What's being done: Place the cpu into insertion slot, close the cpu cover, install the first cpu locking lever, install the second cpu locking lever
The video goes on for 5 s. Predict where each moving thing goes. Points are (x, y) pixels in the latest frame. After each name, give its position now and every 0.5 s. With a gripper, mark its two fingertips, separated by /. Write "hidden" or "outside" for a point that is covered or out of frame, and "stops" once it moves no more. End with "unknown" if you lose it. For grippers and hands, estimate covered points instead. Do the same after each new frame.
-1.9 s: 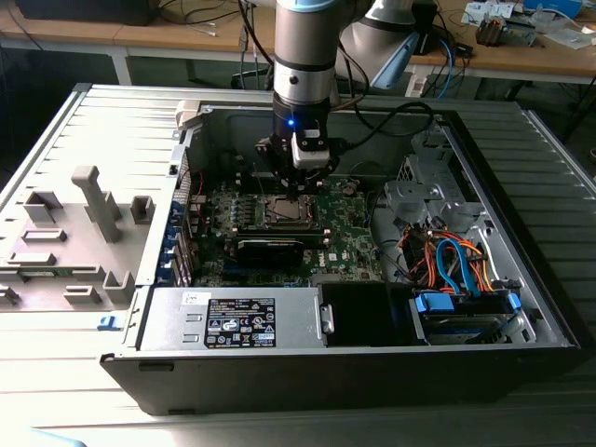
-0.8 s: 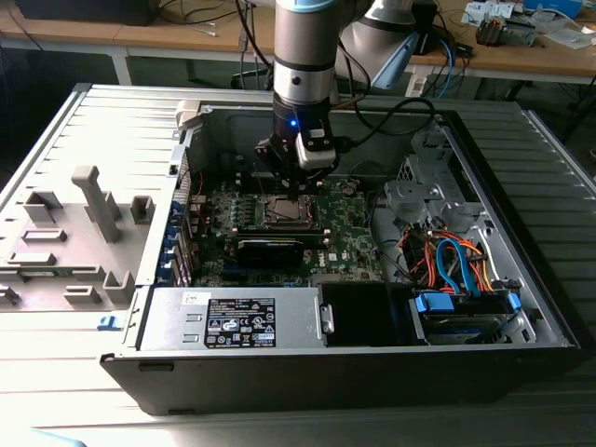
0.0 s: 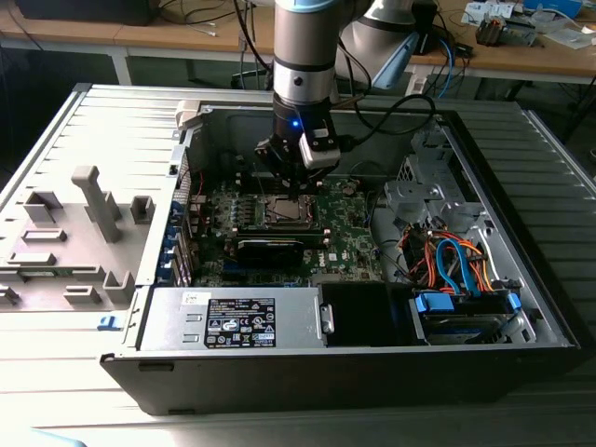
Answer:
gripper: (295, 197)/(295, 197) (295, 194)/(295, 194) (295, 194)/(295, 194) (295, 194)/(295, 194) (295, 194)/(295, 194) (295, 194)/(295, 194) (295, 194)/(295, 194) (295, 194)/(295, 194) (295, 194)/(294, 194) (290, 192)/(290, 192) (282, 191)/(282, 191)

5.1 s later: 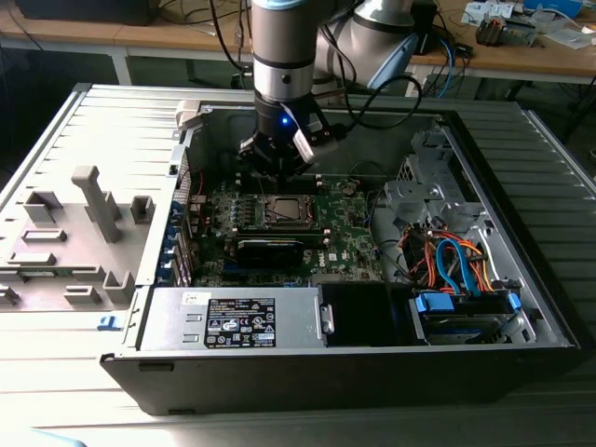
gripper: (281, 191)/(281, 191) (276, 188)/(276, 188) (269, 187)/(268, 187) (263, 187)/(263, 187) (258, 187)/(258, 187) (253, 187)/(252, 187) (250, 185)/(250, 185) (248, 181)/(248, 181) (248, 177)/(248, 177) (248, 173)/(247, 173) (248, 169)/(248, 169)

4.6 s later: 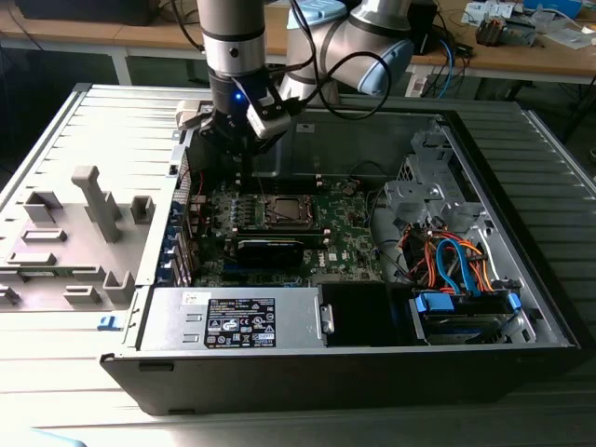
metal cpu locking lever: (260, 182) (260, 182) (260, 182) (262, 181) (267, 181) (280, 185) stops
gripper: (248, 171)/(248, 171) (248, 169)/(248, 169) (249, 169)/(249, 169) (257, 169)/(256, 169) (262, 169)/(262, 169) (266, 171)/(265, 171) (266, 177)/(266, 177) (266, 182)/(266, 182) (264, 183)/(264, 183) (266, 184)/(266, 184) (269, 184)/(269, 184)

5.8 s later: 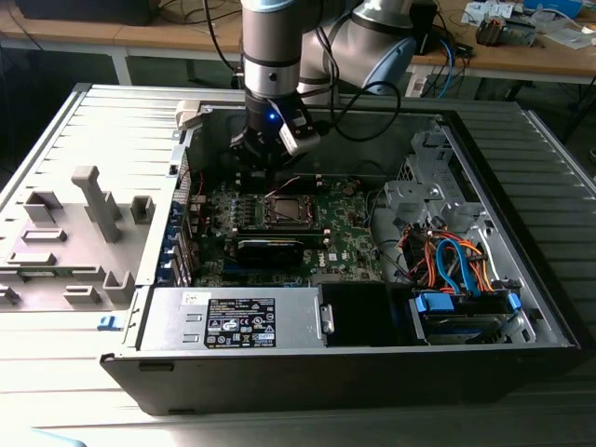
gripper: (270, 186)/(270, 186) (271, 187)/(271, 187) (272, 188)/(272, 188) (273, 189)/(272, 189) (274, 190)/(274, 190) (278, 190)/(278, 190) (284, 191)/(283, 191) (289, 192)/(289, 192) (293, 193)/(292, 193) (296, 193)/(296, 193) (300, 194)/(299, 194)

